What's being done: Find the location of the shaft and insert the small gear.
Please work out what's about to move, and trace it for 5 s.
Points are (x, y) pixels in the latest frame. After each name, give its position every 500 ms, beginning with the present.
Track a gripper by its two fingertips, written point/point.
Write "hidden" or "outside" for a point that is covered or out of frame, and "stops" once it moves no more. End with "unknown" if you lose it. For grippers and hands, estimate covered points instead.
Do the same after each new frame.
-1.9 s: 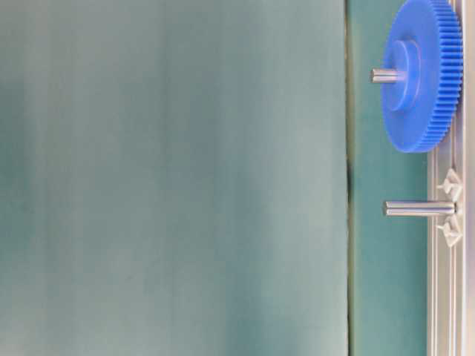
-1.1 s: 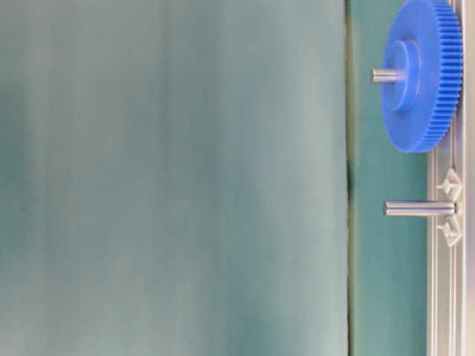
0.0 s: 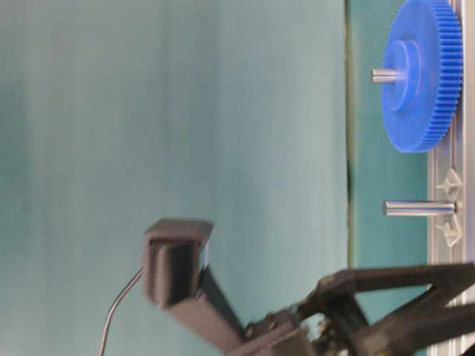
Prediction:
small blue gear: hidden hidden hidden hidden (324, 216) (268, 213) (291, 227) (332, 219) (379, 212) (381, 209) (381, 209)
robot's left gripper: (437, 237)/outside outside outside (467, 214)/outside (251, 186)/(270, 196) (185, 190)/(189, 194) (237, 197)/(241, 191) (282, 184)/(292, 177) (328, 181)/(347, 174) (333, 179)/(353, 172) (329, 177)/(348, 170)

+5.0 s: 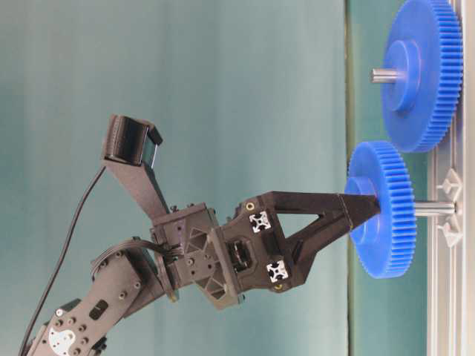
small blue gear: (381, 209) (381, 209) (381, 209) (381, 209) (381, 208) (381, 208) (417, 208) stops
robot's left gripper: (329, 177)/(348, 170) (324, 173)/(349, 162) (325, 163)/(354, 158) (293, 140)/(315, 130) (335, 194)/(365, 193) (314, 150)/(344, 148) (310, 151)/(339, 150) (203, 209)/(202, 214) (186, 252)/(181, 272) (201, 266)/(196, 286) (190, 275)/(178, 295)

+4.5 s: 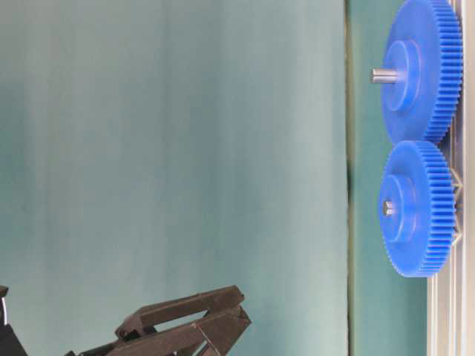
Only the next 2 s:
robot's left gripper: (201, 266)/(196, 287) (190, 275)/(178, 295) stops

